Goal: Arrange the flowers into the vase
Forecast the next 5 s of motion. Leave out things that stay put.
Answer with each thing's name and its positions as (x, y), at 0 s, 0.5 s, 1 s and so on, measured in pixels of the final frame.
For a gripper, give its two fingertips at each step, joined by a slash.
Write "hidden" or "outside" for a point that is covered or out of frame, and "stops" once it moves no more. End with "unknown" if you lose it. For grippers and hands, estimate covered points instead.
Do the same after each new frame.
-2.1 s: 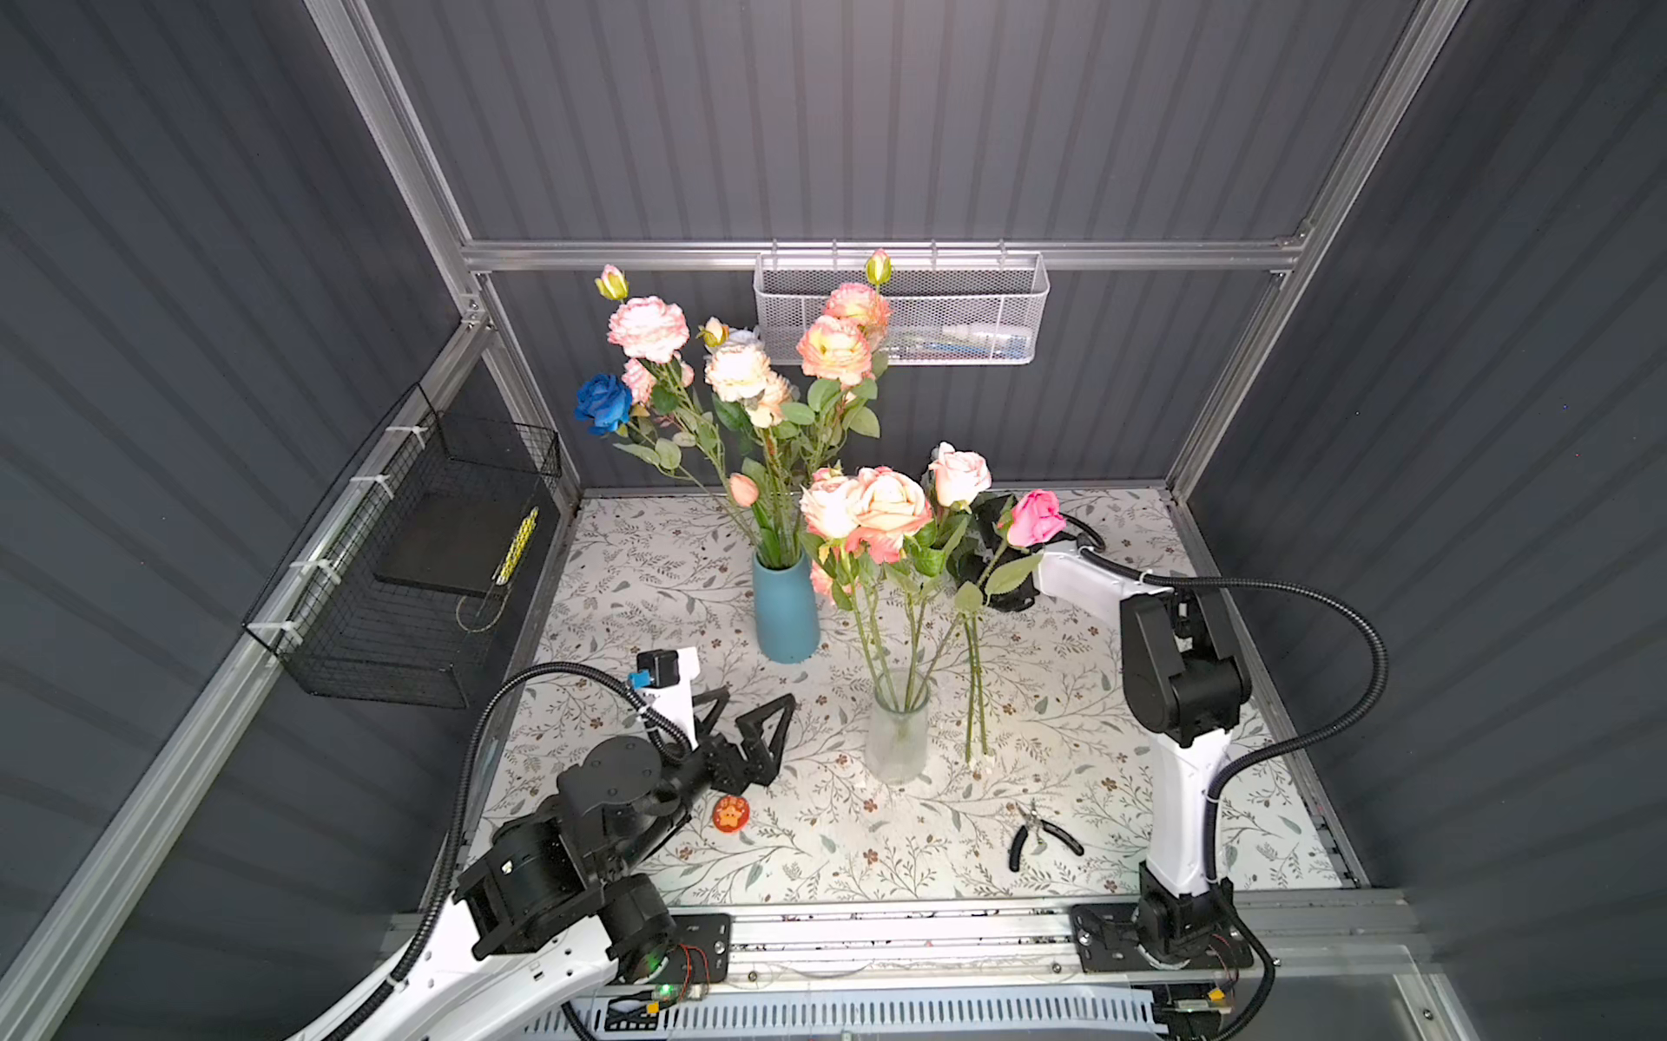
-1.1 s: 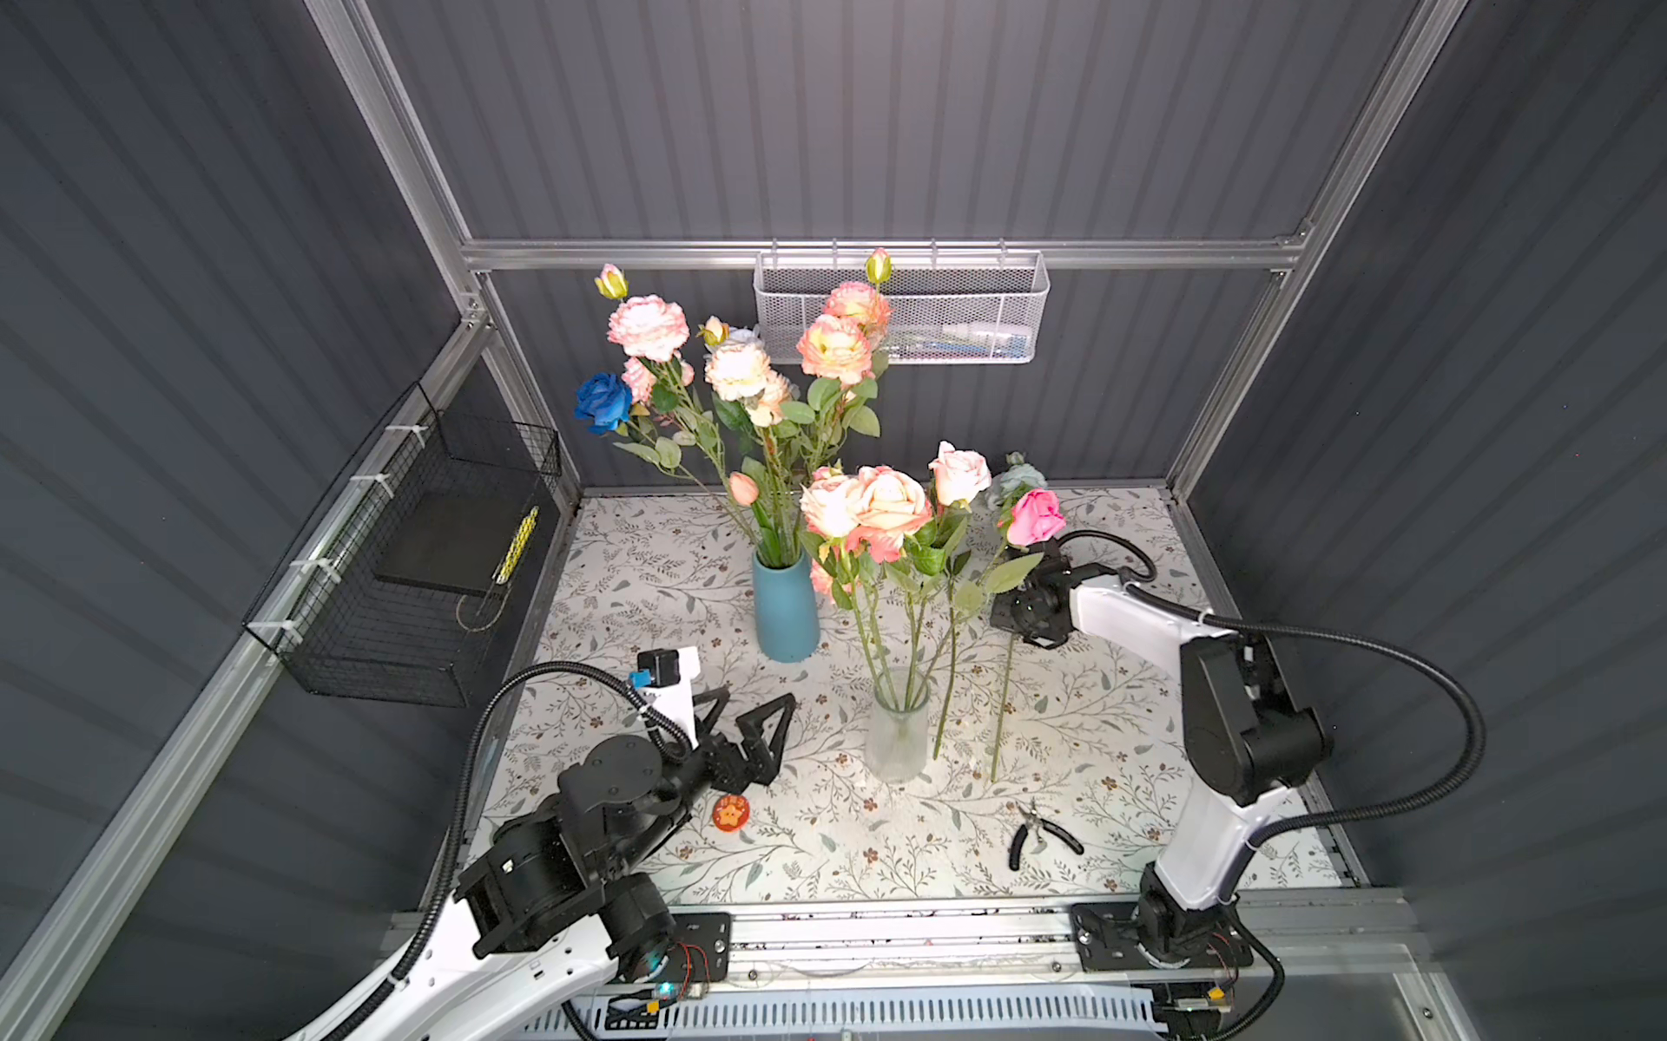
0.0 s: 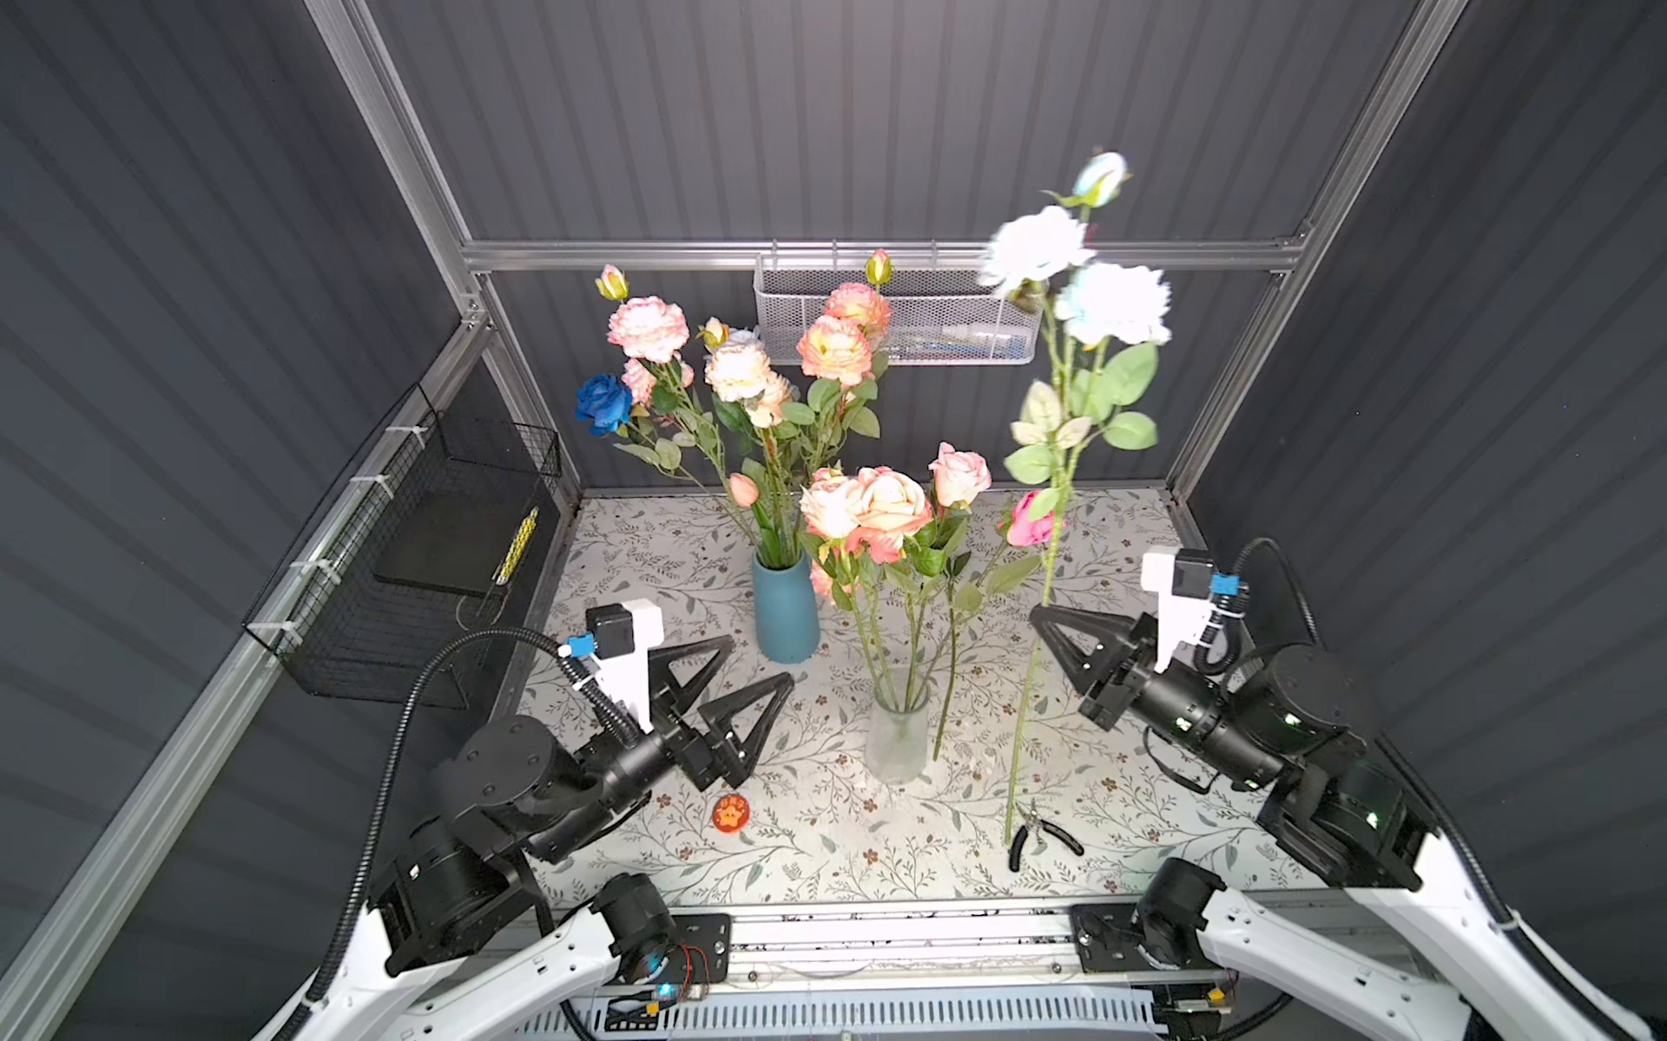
white flower stem: (1071, 442) (766, 502) (724, 536) (733, 482) (742, 428) (769, 405) (836, 475) (875, 576) (853, 593) stops
robot's left gripper: (739, 641)/(794, 679) (804, 651)/(838, 691) (822, 660)/(836, 679) (823, 652)/(825, 655) (840, 563)/(843, 566) (870, 542)/(873, 545) (864, 581)/(892, 601) (821, 573)/(887, 618) (735, 601)/(792, 643) (702, 642)/(761, 662) (699, 675)/(758, 685)
robot's right gripper: (1030, 610)/(1031, 609) (858, 681)/(859, 680) (824, 702)/(825, 700) (843, 711)/(857, 677) (1009, 653)/(1026, 620) (1013, 660)/(1031, 629) (1010, 667)/(1030, 637) (972, 693)/(1003, 659) (964, 725)/(1003, 707) (981, 664)/(1016, 671) (939, 600)/(972, 608)

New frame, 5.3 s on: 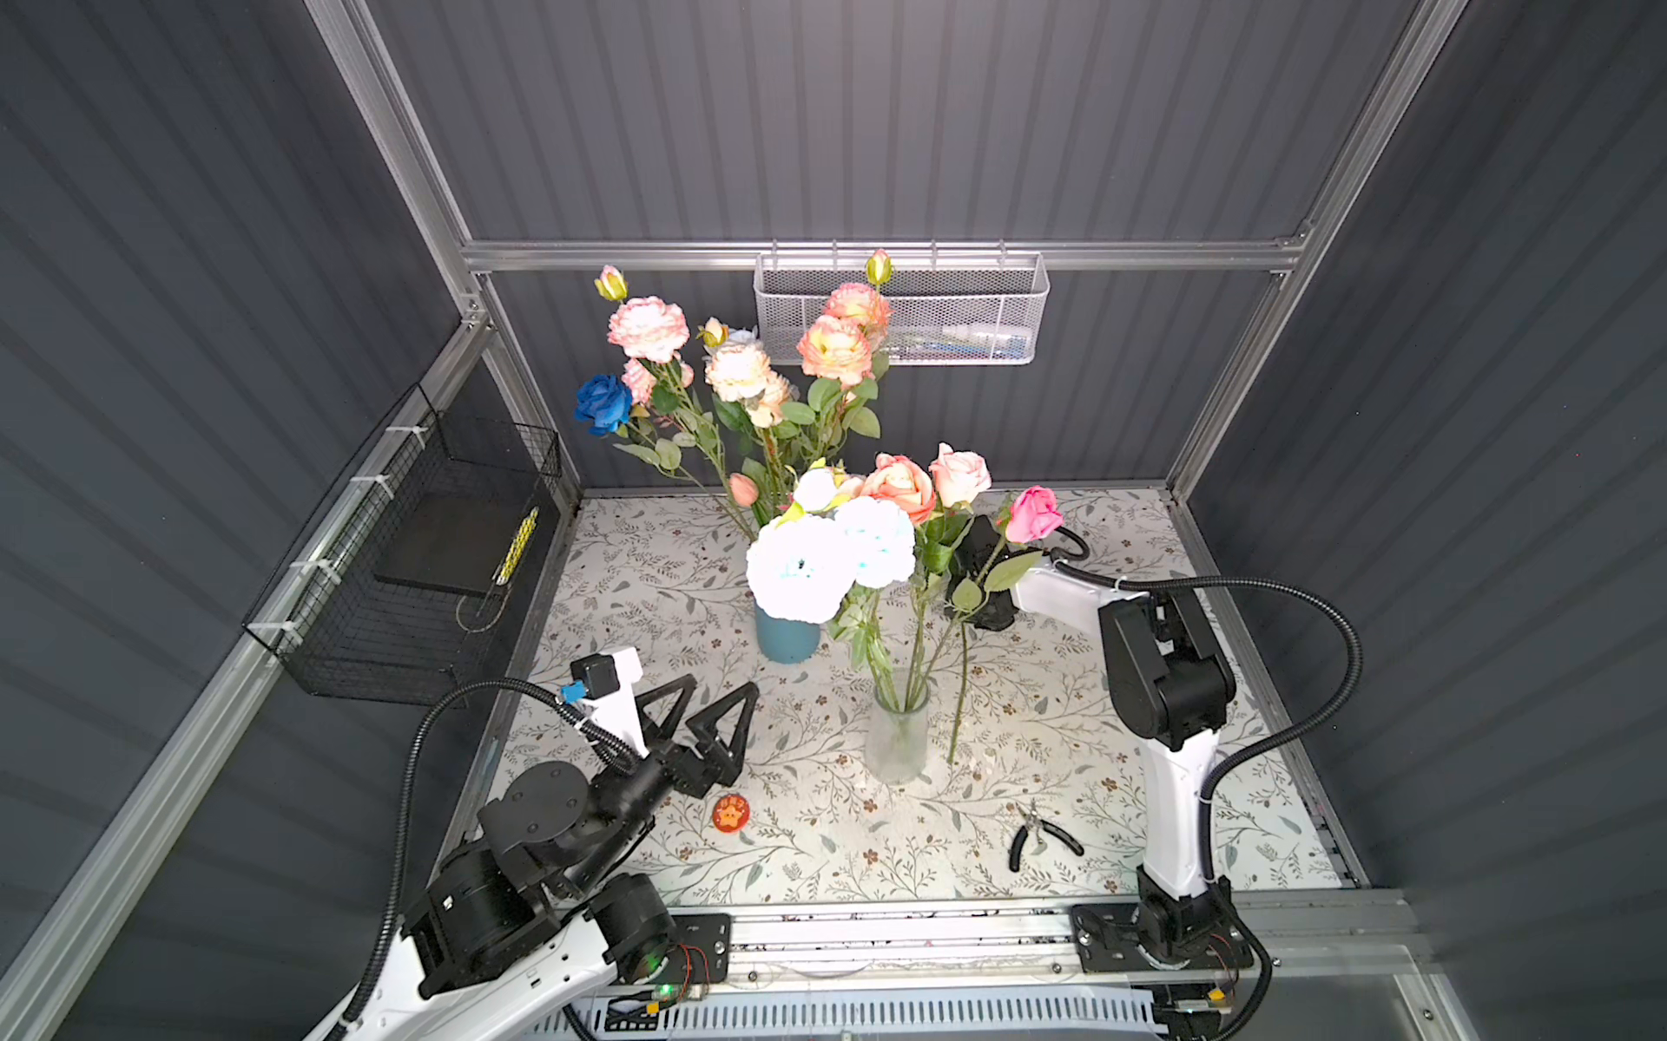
peach pink rose stem: (959, 614) (1008, 619) (1058, 624) (1034, 564) (992, 488) (949, 440) (900, 490) (885, 575) (901, 593) stops
robot's left gripper: (697, 678)/(756, 687) (691, 681)/(750, 690) (688, 682)/(748, 689) (686, 679)/(749, 683) (690, 676)/(753, 678) (687, 675)/(750, 676) (685, 676)/(748, 677) (683, 677)/(747, 678) (690, 681)/(760, 666) (654, 672)/(725, 640) (597, 643)/(661, 616)
robot's right gripper: (958, 609)/(975, 612) (994, 629)/(995, 629) (1059, 646)/(1061, 647) (1133, 612)/(1134, 612) (1066, 545)/(1067, 545) (955, 506)/(956, 505) (913, 536)/(915, 535) (900, 637)/(940, 614) (957, 665)/(1024, 636) (989, 677)/(1052, 652) (1003, 685)/(1063, 659)

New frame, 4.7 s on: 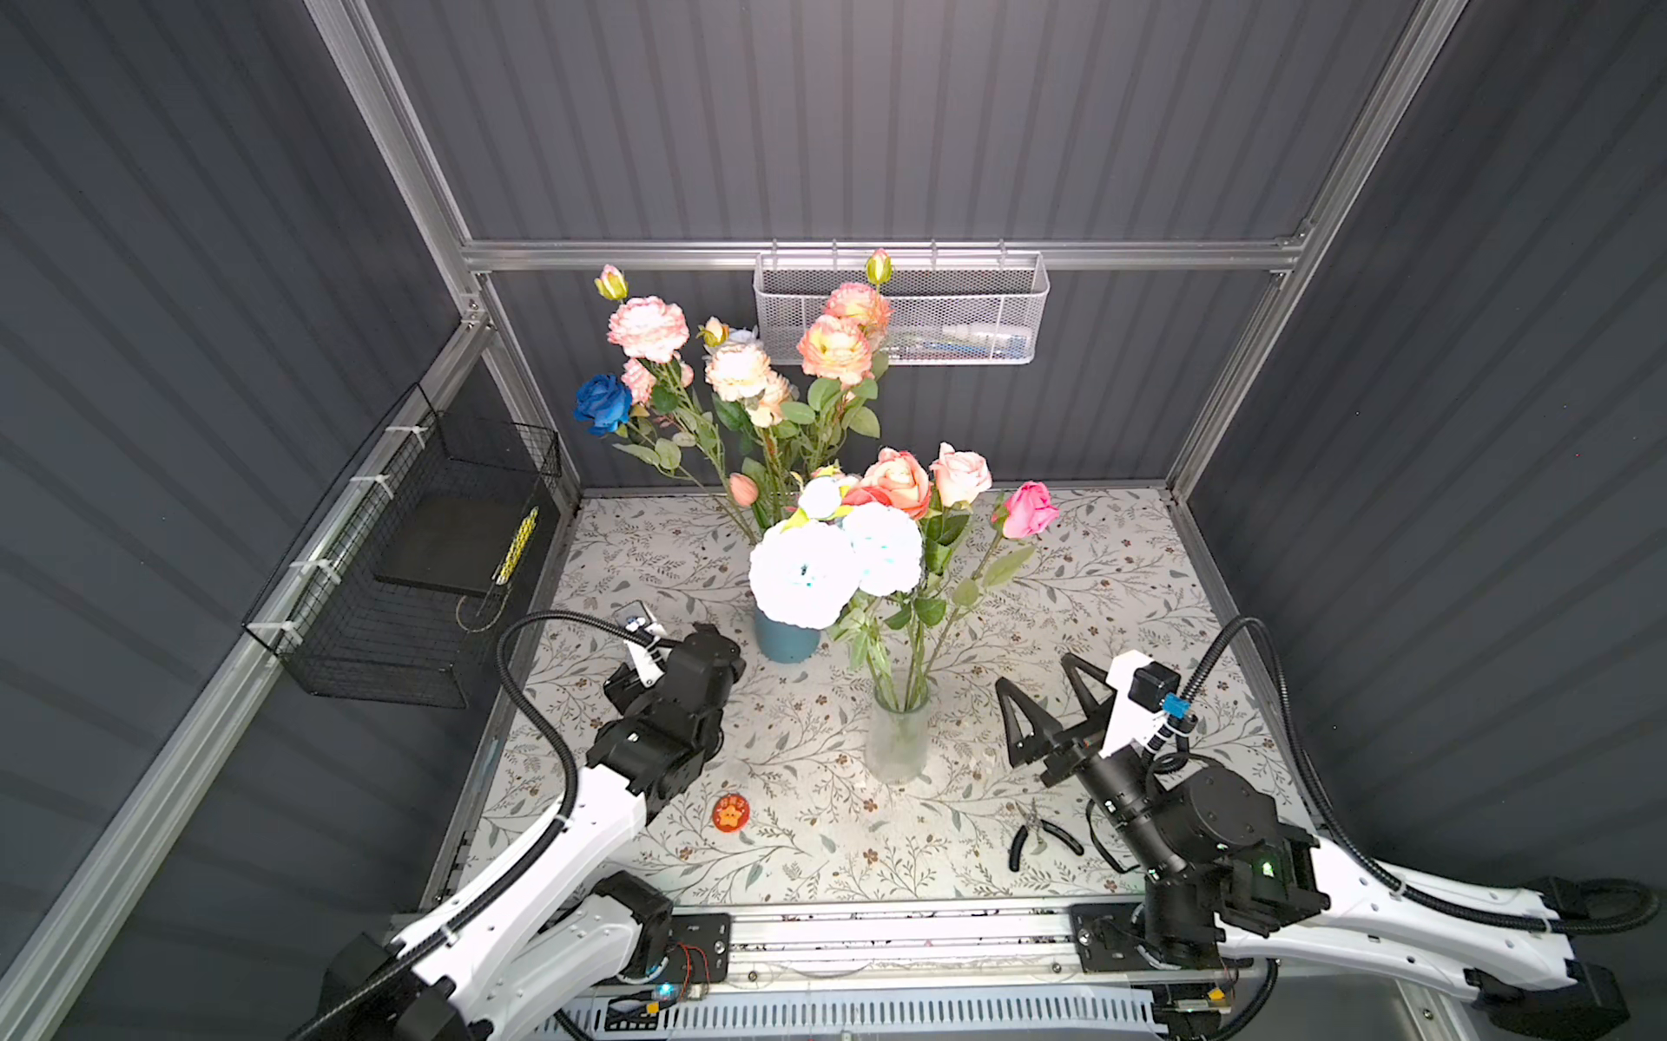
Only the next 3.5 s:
robot's left gripper: (630, 663)/(697, 627) (598, 646)/(661, 627) (627, 659)/(689, 646) (625, 642)/(688, 628) stops
robot's right gripper: (999, 679)/(1060, 655) (1006, 686)/(1066, 661) (1018, 675)/(1084, 658) (1069, 615)/(1141, 631) (1106, 614)/(1175, 632) (1098, 622)/(1162, 635) stops

